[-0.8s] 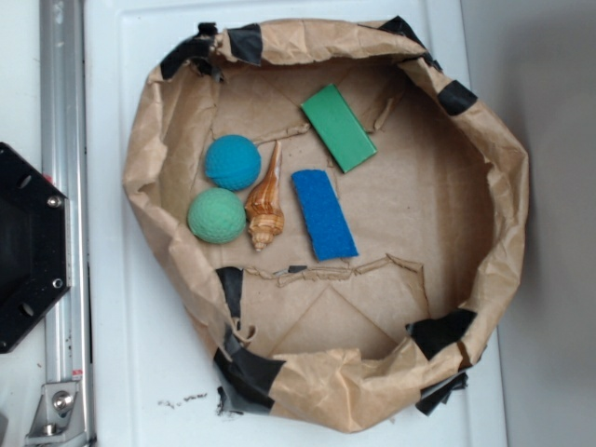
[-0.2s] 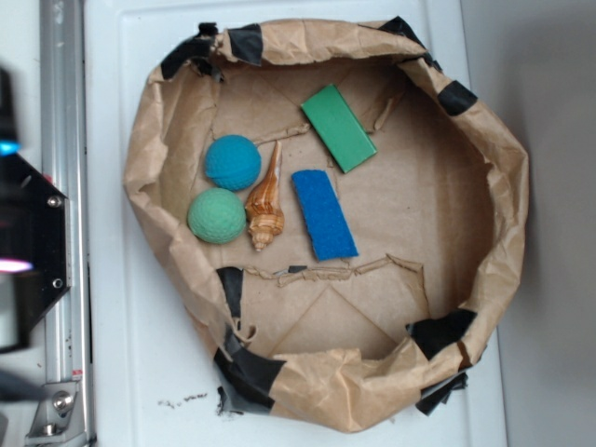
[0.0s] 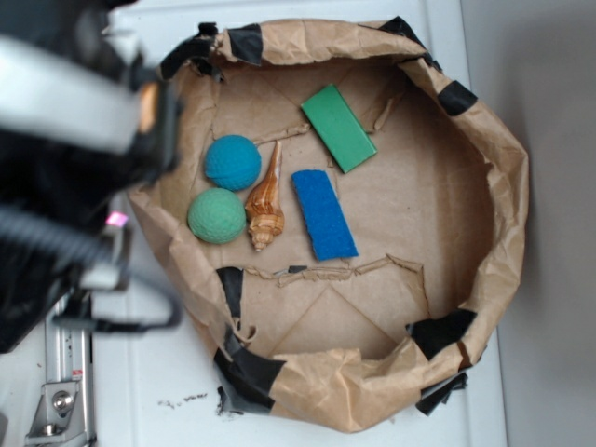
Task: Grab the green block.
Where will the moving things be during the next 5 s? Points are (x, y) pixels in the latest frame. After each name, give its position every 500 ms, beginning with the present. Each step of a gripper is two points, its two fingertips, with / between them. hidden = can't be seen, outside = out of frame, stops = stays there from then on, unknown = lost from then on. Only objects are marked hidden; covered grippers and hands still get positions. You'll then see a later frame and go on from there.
green block: (338, 128) (338, 128) (338, 128) (338, 128) (338, 128) hidden (332, 133) (333, 133) (333, 133) hidden (379, 168)
blue sponge: (324, 214) (324, 214) (324, 214) (324, 214) (324, 214) (324, 214) (325, 214) (328, 215) (336, 216) (341, 214) (342, 213)
brown spiral seashell: (265, 204) (265, 204) (265, 204) (265, 204) (265, 204) (265, 204) (272, 210) (279, 214) (291, 220) (297, 224) (297, 224)
black robot gripper: (42, 219)/(93, 158) (140, 183)/(193, 133) (204, 164)/(259, 121) (219, 170)/(274, 129) (233, 176)/(288, 137) (260, 174)/(317, 137) (287, 152)/(346, 120) (299, 143)/(358, 115) (311, 142)/(357, 118) (335, 156)/(370, 131) (363, 183)/(395, 152)

